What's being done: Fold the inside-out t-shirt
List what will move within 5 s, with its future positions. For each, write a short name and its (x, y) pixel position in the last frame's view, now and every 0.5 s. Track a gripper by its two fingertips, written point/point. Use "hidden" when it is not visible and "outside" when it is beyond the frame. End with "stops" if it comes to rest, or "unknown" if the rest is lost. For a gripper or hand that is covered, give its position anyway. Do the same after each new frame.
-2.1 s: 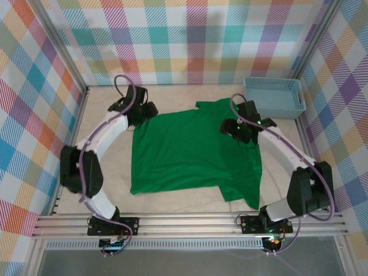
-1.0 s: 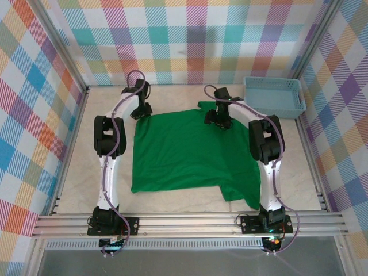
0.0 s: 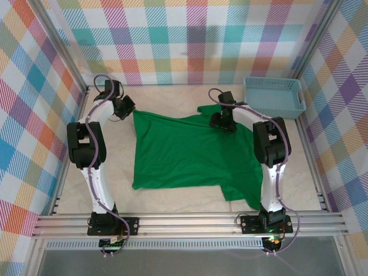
green t-shirt: (200, 151) (198, 149) (199, 149) (200, 150) (200, 151) (200, 151) (201, 153) (204, 162) (206, 168) stops
robot's left gripper: (132, 110)/(132, 110) (137, 99)/(137, 98) (141, 114)/(141, 113) (143, 113)/(143, 113) (141, 114)/(141, 114) (141, 117)/(141, 117) (136, 118)/(136, 118) (142, 154)/(142, 154) (139, 156)/(139, 156) stops
robot's right gripper: (214, 125)/(226, 128) (214, 126)/(226, 129) (210, 97)/(223, 98) (218, 101)/(230, 99) (220, 104)/(232, 102) (226, 112)/(227, 112) (235, 108)/(236, 108) (242, 169)/(250, 171) (244, 138)/(254, 141) (250, 154)/(261, 158) (253, 151)/(253, 151)

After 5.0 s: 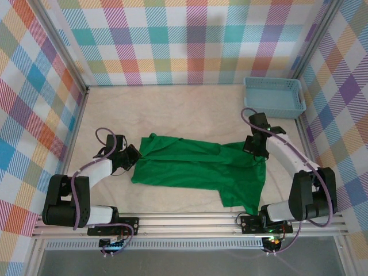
green t-shirt: (206, 168) (206, 168) (206, 168) (206, 168) (206, 168) (206, 168) (206, 154) (206, 137) (204, 127) (199, 130) (194, 128)
robot's left gripper: (140, 156)/(140, 156) (137, 154)/(137, 154) (137, 154)/(137, 154) (137, 154)/(137, 154) (137, 154)/(137, 154) (137, 154)/(137, 154) (135, 126)/(135, 126) (136, 91)/(136, 91) (137, 96)/(137, 96) (129, 101)/(129, 101) (122, 96)/(122, 96)
robot's right gripper: (252, 151)/(253, 151) (251, 176)/(254, 177) (250, 159)/(257, 162) (250, 169)/(254, 171) (246, 169)/(250, 171) (251, 161)/(252, 162) (258, 115)/(258, 115) (252, 62)/(253, 62) (244, 59)/(244, 60) (239, 72)/(240, 72) (229, 62)/(229, 62)

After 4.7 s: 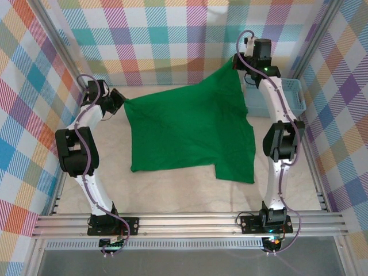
green t-shirt: (197, 128) (191, 129) (192, 132) (193, 140) stops
robot's left gripper: (123, 100)/(123, 99) (123, 100)/(123, 99) (125, 111)/(125, 111) (126, 121)/(126, 121) (127, 136)/(129, 134) (128, 114)/(133, 109) (132, 117)/(140, 113) (131, 122)/(133, 121) (122, 120)/(123, 120) (113, 120)/(119, 115) (120, 157)/(130, 151)
robot's right gripper: (236, 58)/(236, 58) (226, 66)/(227, 66) (231, 78)/(231, 78) (236, 104)/(236, 105) (239, 115)/(240, 115) (226, 102)/(236, 103) (212, 107)/(221, 109) (218, 109)/(225, 112) (219, 110)/(226, 113) (221, 112)/(230, 115) (232, 139)/(244, 143)

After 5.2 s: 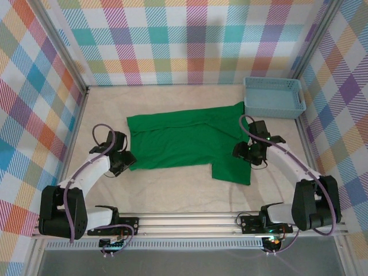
green t-shirt: (195, 141) (195, 141) (194, 144) (192, 148) (191, 149) (190, 144) (189, 141) (189, 140) (189, 140) (188, 140) (185, 139)
robot's left gripper: (122, 169)/(131, 162) (131, 168)/(135, 164) (131, 166)/(132, 165) (126, 163)/(126, 162) (120, 172)/(120, 172) (120, 149)/(120, 149) (121, 144)/(121, 144) (122, 144)/(122, 144) (115, 140)/(124, 134) (130, 142)/(140, 136) (127, 144)/(137, 136)
robot's right gripper: (236, 154)/(247, 159) (239, 169)/(250, 174) (242, 178)/(251, 183) (250, 178)/(251, 178) (254, 163)/(255, 163) (241, 128)/(242, 128) (236, 121)/(237, 121) (239, 119)/(240, 119) (235, 118)/(247, 122) (231, 129)/(249, 134) (229, 131)/(247, 136)

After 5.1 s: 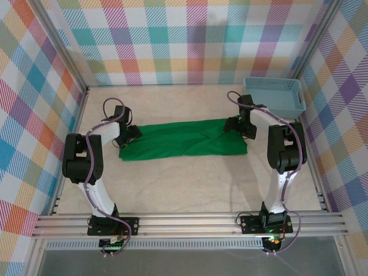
green t-shirt: (185, 139) (185, 139) (183, 142) (186, 146) (186, 151) (174, 155) (169, 156) (164, 160) (161, 161) (160, 162) (158, 162)
robot's left gripper: (127, 144)/(137, 136) (126, 145)/(137, 137) (126, 150)/(136, 141) (129, 161)/(141, 153) (122, 163)/(133, 154) (136, 165)/(140, 162) (140, 168)/(143, 165) (134, 172)/(137, 169) (132, 174)/(135, 172) stops
robot's right gripper: (228, 131)/(246, 136) (230, 134)/(243, 137) (229, 136)/(233, 136) (237, 131)/(237, 131) (228, 123)/(229, 123) (183, 135)/(183, 135) (159, 137)/(160, 137) (149, 147)/(149, 146) (143, 149)/(144, 149) (140, 148)/(141, 148) (138, 148)/(139, 148)

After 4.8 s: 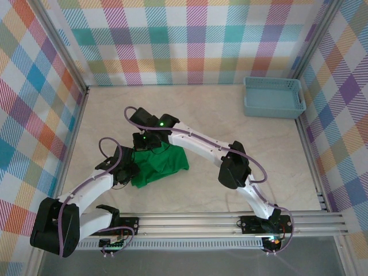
green t-shirt: (159, 162) (156, 162) (156, 162) (156, 162) (159, 160) (163, 158) (167, 152) (168, 154) (168, 154) (166, 153) (164, 151)
robot's left gripper: (132, 173)/(134, 171) (117, 172)/(123, 166) (125, 166)/(136, 159) (119, 166)/(124, 161) (122, 153)/(131, 147) (145, 161)/(156, 158) (129, 169)/(131, 168) (132, 156)/(142, 151) (135, 144)/(139, 142) (126, 141)/(132, 136) (131, 142)/(141, 136)
robot's right gripper: (139, 148)/(139, 148) (132, 148)/(144, 146) (167, 138)/(178, 137) (170, 153)/(178, 152) (173, 151)/(181, 151) (177, 148)/(185, 148) (185, 145)/(193, 146) (186, 142)/(194, 143) (185, 143)/(193, 143) (186, 143)/(194, 144) (178, 126)/(186, 126)

